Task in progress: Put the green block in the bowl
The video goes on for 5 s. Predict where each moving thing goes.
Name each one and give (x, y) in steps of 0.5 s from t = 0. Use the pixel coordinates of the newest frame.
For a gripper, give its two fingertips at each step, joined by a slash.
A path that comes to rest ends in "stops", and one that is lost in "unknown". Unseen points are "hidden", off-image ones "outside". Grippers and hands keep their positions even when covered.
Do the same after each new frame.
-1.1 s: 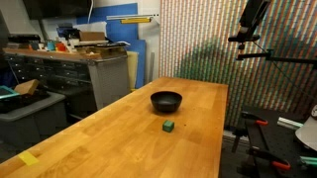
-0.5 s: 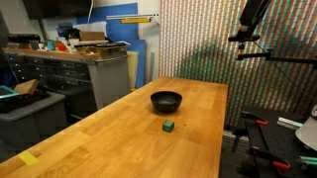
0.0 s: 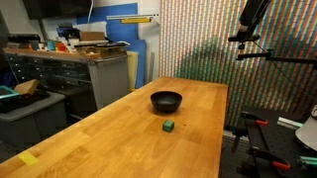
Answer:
green block: (168, 126) (168, 126) (168, 126) (168, 126) (168, 126) (168, 126) (168, 126) (168, 126) (168, 126) (166, 127) (163, 121)
gripper: (245, 37)/(238, 41) (245, 37)/(238, 41) (233, 47)/(225, 52) (215, 63)/(206, 71) (196, 77)/(186, 87) (184, 90)/(171, 100) (177, 101)/(164, 111) (175, 114)/(162, 125) (173, 121)/(162, 131) (170, 127)/(163, 133) (166, 122)/(160, 127)

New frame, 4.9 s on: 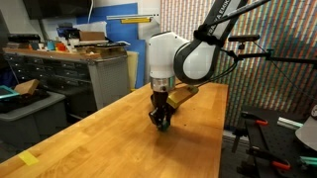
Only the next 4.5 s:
green block: (164, 125) (160, 111) (159, 96) (162, 91) (165, 94) (167, 98) hidden hidden hidden hidden
gripper: (167, 125)/(161, 130) (163, 110)/(157, 115) (161, 96)/(154, 99) (165, 89)/(157, 92) (169, 92)/(162, 94) (170, 99)/(163, 101) (171, 100)/(160, 102) (170, 96)/(155, 99) (167, 88)/(152, 91) (172, 79)/(158, 87)

